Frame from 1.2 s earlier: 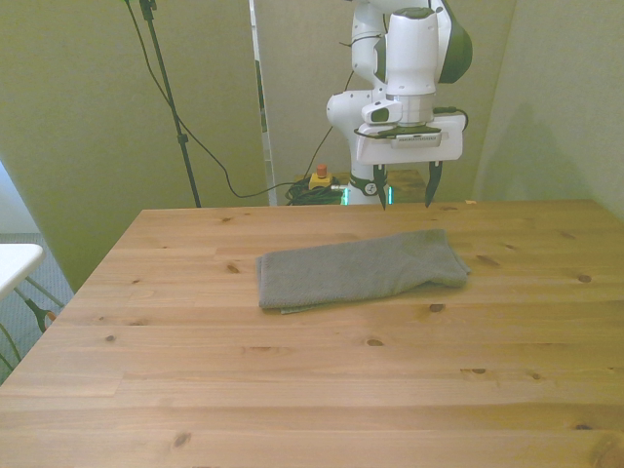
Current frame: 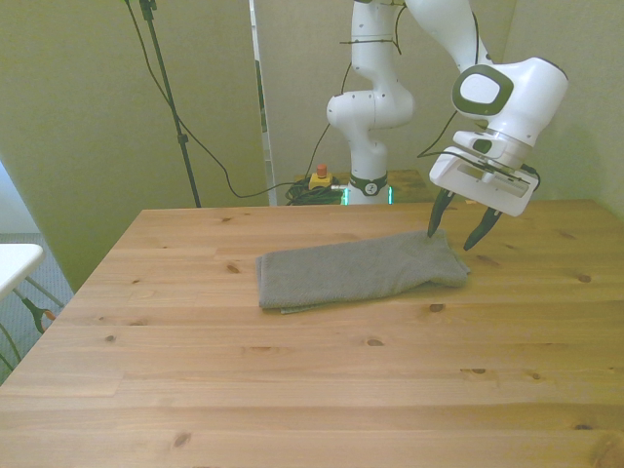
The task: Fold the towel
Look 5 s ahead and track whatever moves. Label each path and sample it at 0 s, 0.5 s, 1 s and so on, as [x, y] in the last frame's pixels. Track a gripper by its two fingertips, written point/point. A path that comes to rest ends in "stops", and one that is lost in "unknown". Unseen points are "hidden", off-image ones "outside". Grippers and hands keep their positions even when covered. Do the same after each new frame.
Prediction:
gray towel: [361, 269] [361, 269] [361, 269] [361, 269] [360, 269] [359, 269] [353, 270] [350, 270] [349, 268] [349, 265] [344, 264]
gripper: [432, 231]/[465, 243] [433, 237]/[464, 250] [412, 239]/[445, 255] [410, 240]/[443, 255] [415, 244]/[440, 255] [424, 248]/[434, 252] [425, 237]/[426, 238] [419, 230]/[419, 230] [421, 219]/[421, 219] [414, 204]/[414, 204] [391, 206]/[391, 206]

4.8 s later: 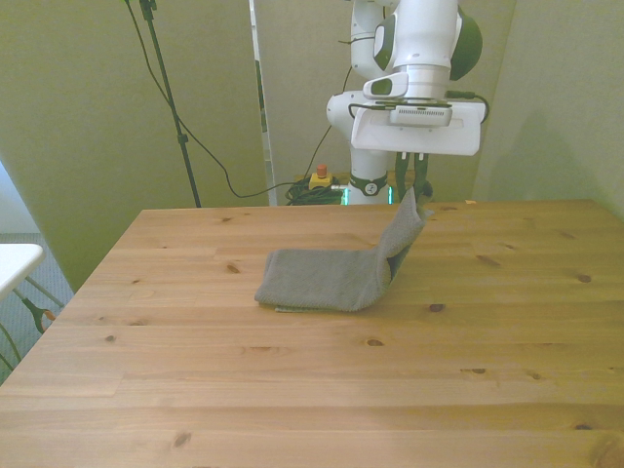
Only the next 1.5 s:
gray towel: [347, 265] [338, 261] [330, 255] [323, 255]
gripper: [406, 206]/[406, 206] [368, 205]/[368, 205] [340, 199]/[340, 199] [320, 199]/[320, 199]

